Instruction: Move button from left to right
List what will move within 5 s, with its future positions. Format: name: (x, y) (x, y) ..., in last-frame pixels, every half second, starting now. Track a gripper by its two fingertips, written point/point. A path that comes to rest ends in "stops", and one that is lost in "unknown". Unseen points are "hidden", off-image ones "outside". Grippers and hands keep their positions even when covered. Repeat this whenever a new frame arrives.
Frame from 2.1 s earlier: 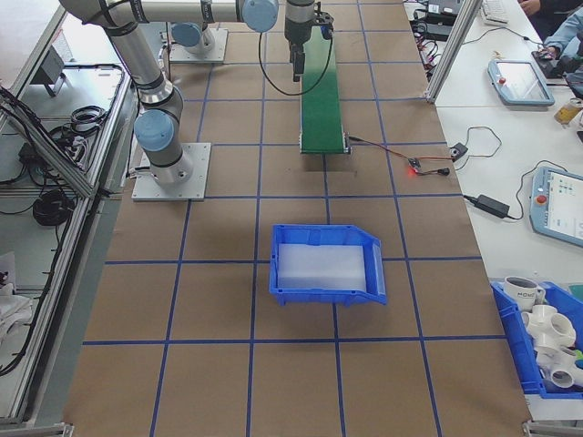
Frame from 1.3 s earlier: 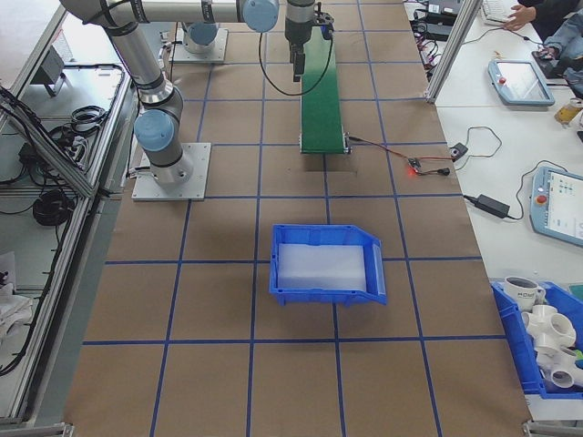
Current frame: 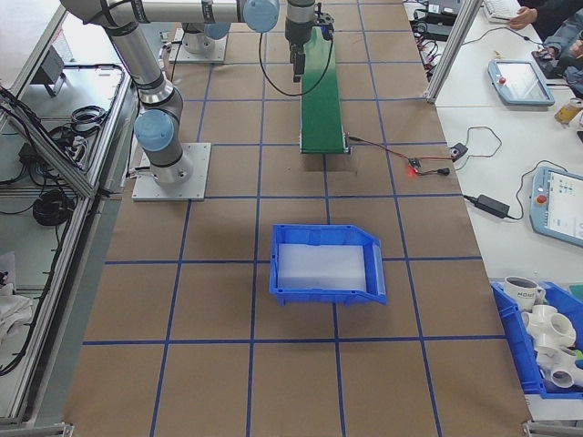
robot's left gripper: outside outside outside outside outside/(293, 2) outside outside outside outside (314, 3)/(314, 3) (316, 13)/(316, 13)

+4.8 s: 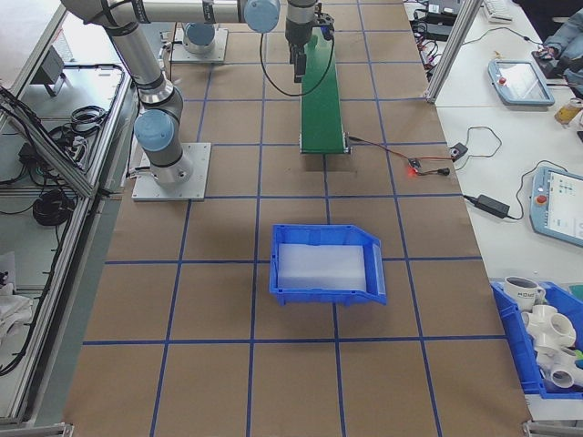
green-capped push button: hidden hidden hidden (316, 34) (316, 39) (317, 45) (317, 50) hidden hidden hidden hidden
robot's left gripper: (315, 8)/(315, 8) (318, 17)/(318, 17) (318, 22)/(318, 23) (318, 16)/(318, 26) (315, 9)/(316, 20) outside/(309, 5) stops
robot's right gripper: (294, 66)/(298, 83) (294, 66)/(298, 83) (294, 66)/(298, 83) (294, 66)/(298, 83) (295, 66)/(298, 83) (296, 66)/(300, 84) (298, 67)/(302, 85) (316, 75)/(321, 94) (325, 94)/(329, 112) (327, 101)/(329, 122) (329, 100)/(328, 122)

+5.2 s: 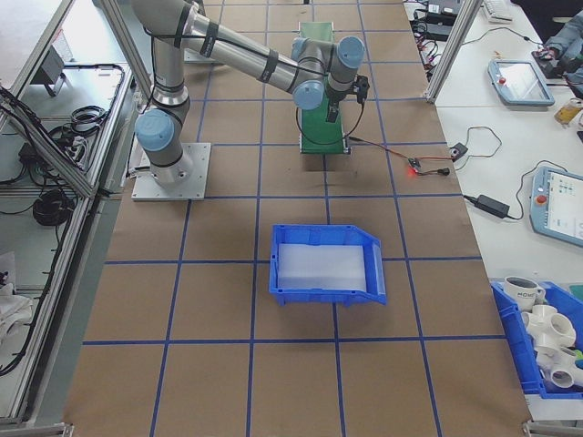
green-capped push button: hidden hidden (321, 104) (321, 109) (324, 117) (329, 124) (336, 145) (325, 186) (317, 229) (321, 262) (321, 263)
robot's right gripper: (331, 99)/(330, 121) (334, 92)/(332, 114) (335, 83)/(332, 104) (330, 95)/(328, 113) (321, 119)/(321, 119) (328, 124)/(328, 124) (335, 139)/(335, 139) (321, 187)/(321, 187) (318, 252)/(318, 252) (316, 259)/(325, 273) (311, 253)/(328, 276)

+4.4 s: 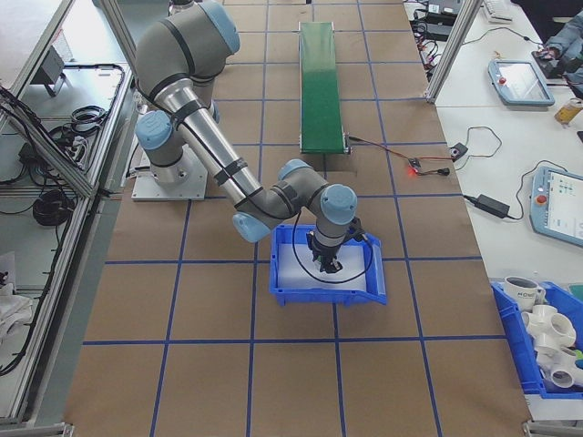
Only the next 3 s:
robot's right gripper: (318, 262)/(323, 269) (311, 253)/(328, 276) (309, 239)/(327, 262) (306, 176)/(324, 198) (316, 114)/(332, 132) (313, 73)/(323, 89) (310, 61)/(318, 78)

